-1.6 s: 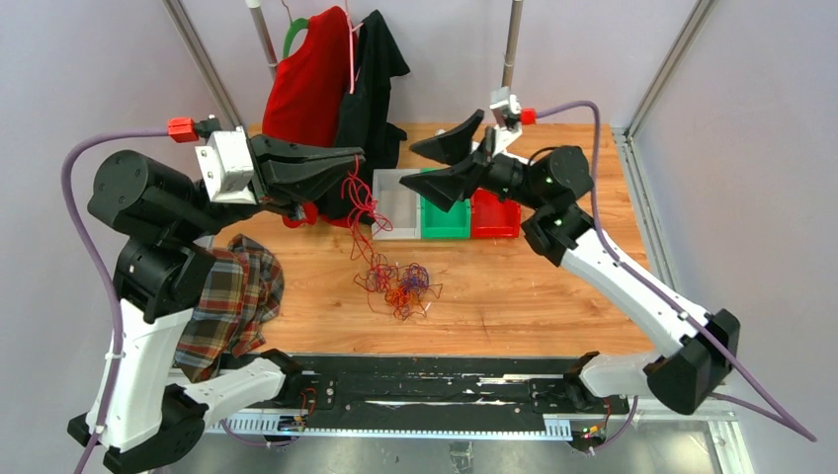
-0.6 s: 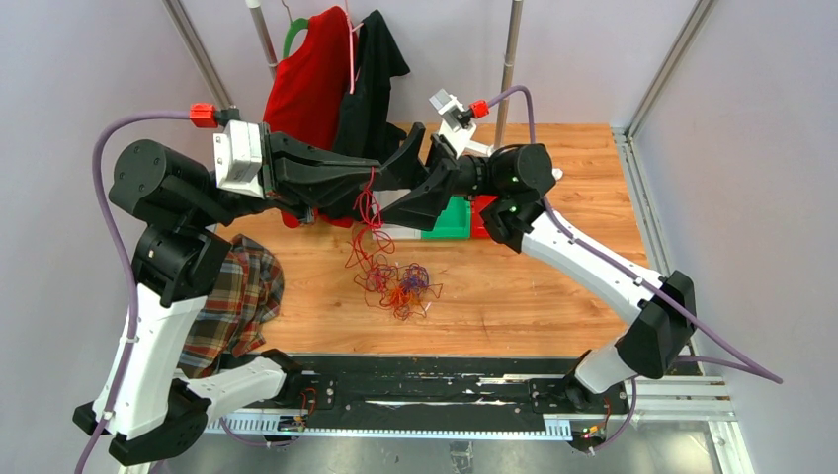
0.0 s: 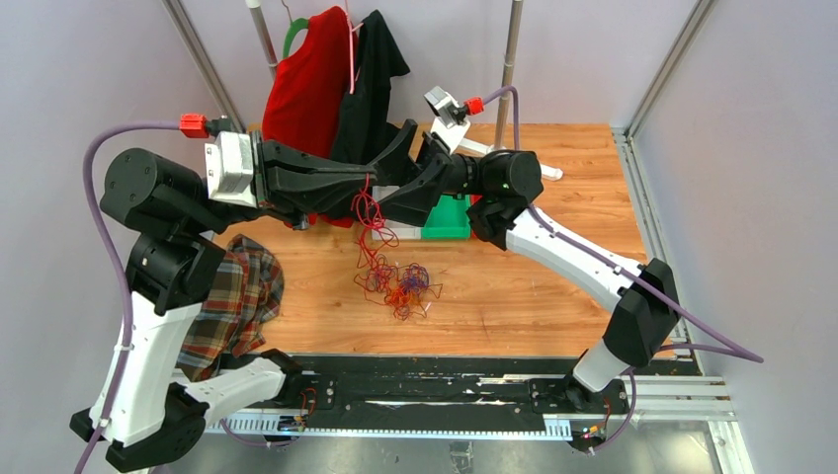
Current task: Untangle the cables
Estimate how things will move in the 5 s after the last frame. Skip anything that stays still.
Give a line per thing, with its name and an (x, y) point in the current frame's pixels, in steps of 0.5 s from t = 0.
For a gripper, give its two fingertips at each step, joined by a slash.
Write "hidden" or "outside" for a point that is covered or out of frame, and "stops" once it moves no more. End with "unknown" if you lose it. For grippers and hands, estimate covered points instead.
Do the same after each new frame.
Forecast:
red cable: (373, 228) (361, 229) (350, 230) (345, 232) (346, 230) (343, 221) (341, 220) (336, 217) (334, 210) (333, 213) (356, 201)
robot's left gripper: (376, 171)/(376, 171) (376, 172)/(376, 172) (377, 171)/(377, 171) (379, 169)/(379, 169) (383, 157)/(383, 157) (311, 153)/(311, 153) (344, 148)/(344, 148) (332, 146)/(332, 146) (324, 129)/(324, 129) (325, 134)/(325, 134) (332, 154)/(332, 154)
robot's right gripper: (365, 209)/(350, 180) (358, 221)/(340, 193) (331, 191)/(328, 168) (317, 205)/(315, 181) (308, 218)/(317, 201) (362, 228)/(372, 222) (385, 181)/(404, 159) (354, 191)/(370, 156) (340, 200)/(361, 157) (313, 175)/(330, 142) (350, 138)/(351, 136)

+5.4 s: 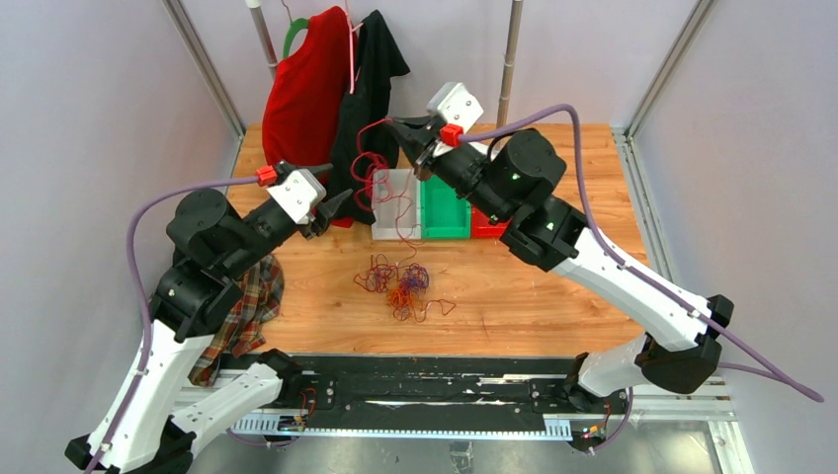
red cable: (381, 183) (379, 188) (388, 186) (406, 180) (404, 186) (408, 182) (412, 174) (426, 164) (471, 149) (435, 153) (415, 150)
robot's left gripper: (333, 165)/(352, 187) (366, 179)/(376, 193) (363, 191)/(363, 191) (366, 163)/(389, 199) (382, 168)/(383, 169) (350, 185)/(350, 185) (328, 214)/(328, 214) (335, 226)/(338, 230) (353, 196)/(376, 234) (415, 141)/(434, 181) (424, 125)/(437, 145)
robot's right gripper: (380, 122)/(381, 120) (380, 118)/(382, 117) (400, 108)/(401, 107) (414, 110)/(416, 108) (407, 118)/(408, 116) (445, 90)/(447, 89) (512, 56)/(514, 55) (520, 42)/(521, 42) (481, 34)/(482, 33) (441, 30)/(442, 30) (405, 56)/(406, 55)

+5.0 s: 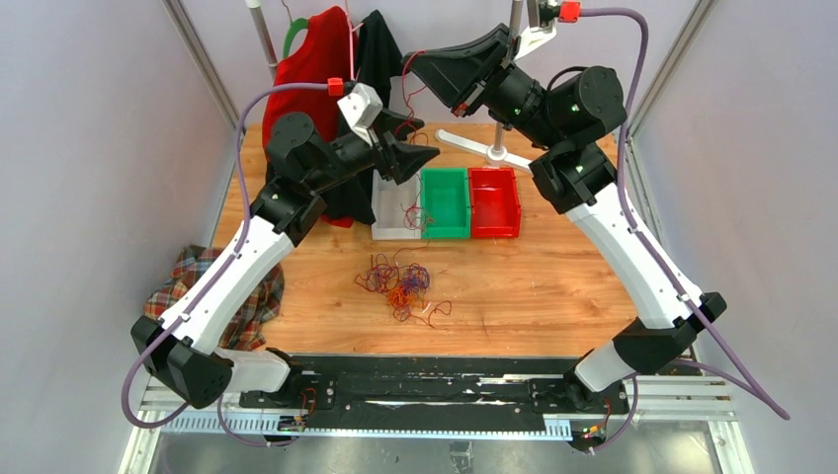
red cable: (415, 149) (419, 162) (422, 174) (420, 184) (415, 189) (394, 181) (377, 168) (370, 157) (326, 118) (376, 153) (403, 177)
robot's left gripper: (424, 124)/(438, 147) (402, 172)/(414, 202) (377, 190)/(398, 234) (397, 147)/(423, 180) (429, 155)/(431, 161) (418, 130)/(418, 130) (410, 114)/(410, 114) (403, 103)/(403, 103) (370, 41)/(370, 41) (413, 112)/(413, 112) (424, 138)/(424, 138)
robot's right gripper: (406, 55)/(406, 54) (409, 68)/(409, 67) (408, 72)/(408, 71) (396, 85)/(396, 84) (385, 92)/(386, 91) (415, 145)/(431, 120) (396, 186)/(409, 160) (376, 195)/(380, 186) (386, 236)/(391, 230) (417, 205)/(432, 197) (463, 207)/(480, 204)

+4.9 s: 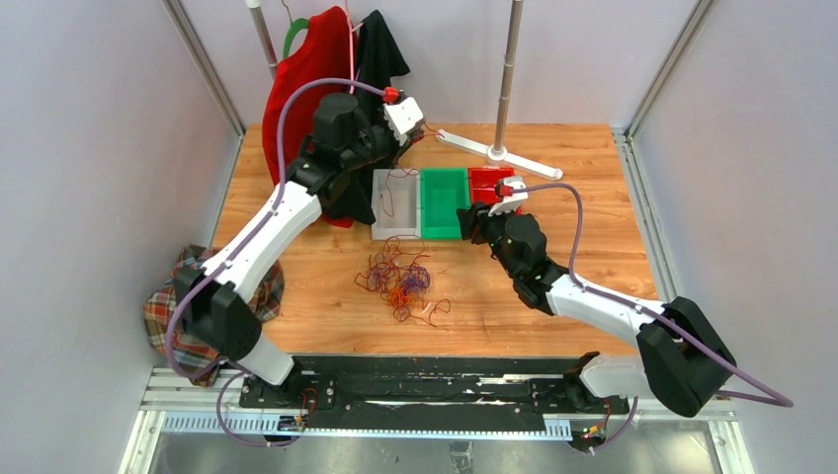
red cable: (402, 174) (405, 185) (412, 197) (416, 197) (405, 204) (402, 204) (402, 202) (403, 199) (393, 207) stops
robot's left gripper: (424, 135)/(424, 135) (417, 153)/(417, 153) (393, 161)/(402, 176) (415, 146)/(422, 166) (437, 179)/(439, 201) (437, 175)/(437, 191) (434, 178)/(434, 178) (414, 153)/(414, 153) (386, 178)/(386, 178) (405, 190)/(405, 190) (399, 166)/(410, 197)
robot's right gripper: (459, 209)/(475, 205) (468, 205)/(486, 203) (468, 194)/(485, 192) (470, 198)/(488, 196) (487, 198)/(505, 197) (490, 207)/(505, 207) (491, 204)/(504, 203) (495, 201)/(506, 201) (495, 202)/(505, 202) (494, 204)/(504, 204) (493, 197)/(504, 197)

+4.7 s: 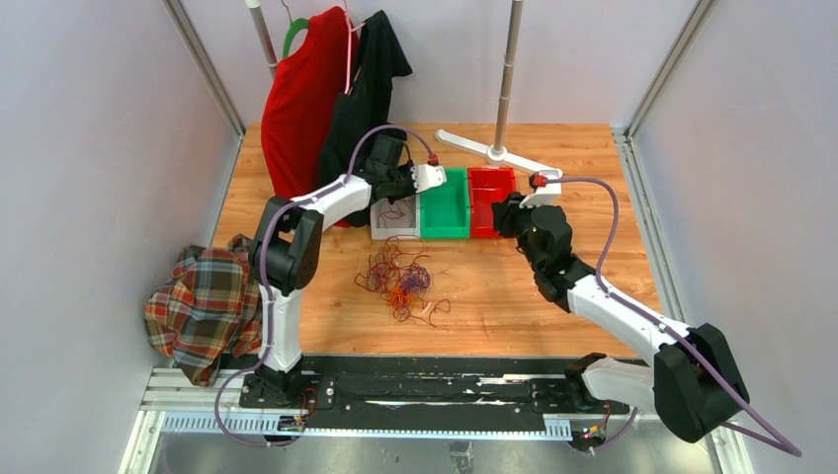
red cable: (399, 275) (399, 275) (399, 275) (399, 274) (399, 273) (405, 261) (414, 228) (414, 195) (409, 145) (396, 111) (390, 99)
robot's left gripper: (407, 187)/(407, 188) (391, 152)/(403, 185) (379, 236)/(392, 251) (387, 233)/(395, 239) (386, 238)/(395, 245) (400, 220)/(400, 220) (394, 165)/(394, 165) (392, 127)/(392, 127) (384, 80)/(384, 80) (365, 59)/(365, 59) (365, 41)/(365, 41)
robot's right gripper: (494, 202)/(504, 202) (491, 198)/(505, 198) (493, 200)/(502, 199) (492, 200)/(500, 199) (493, 198)/(500, 198) (487, 197)/(497, 197) (447, 195)/(468, 184) (434, 195)/(453, 180) (444, 198)/(465, 179) (423, 183)/(442, 169) (428, 189)/(448, 178)

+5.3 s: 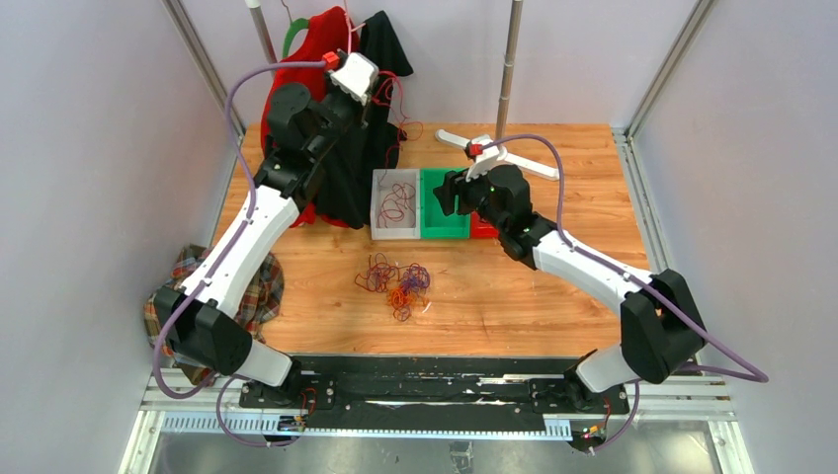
red cable: (393, 111) (394, 154) (397, 184) (398, 199) (397, 206) (392, 201) (390, 198) (394, 201) (397, 204) stops
robot's left gripper: (376, 75)/(376, 75) (378, 120)/(378, 120) (388, 153)/(388, 153) (390, 168)/(390, 168) (383, 180)/(383, 180) (371, 166)/(371, 166) (369, 147)/(369, 147) (381, 164)/(381, 164) (392, 168)/(392, 168) (396, 177)/(396, 177) (396, 182)/(400, 188)
robot's right gripper: (435, 189)/(456, 180) (448, 186)/(473, 178) (470, 186)/(497, 182) (473, 184)/(501, 181) (428, 160)/(450, 156) (397, 192)/(416, 186) (386, 213)/(400, 209) (402, 210)/(417, 208) (451, 210)/(467, 210) (480, 206)/(490, 207) (482, 209)/(492, 210)

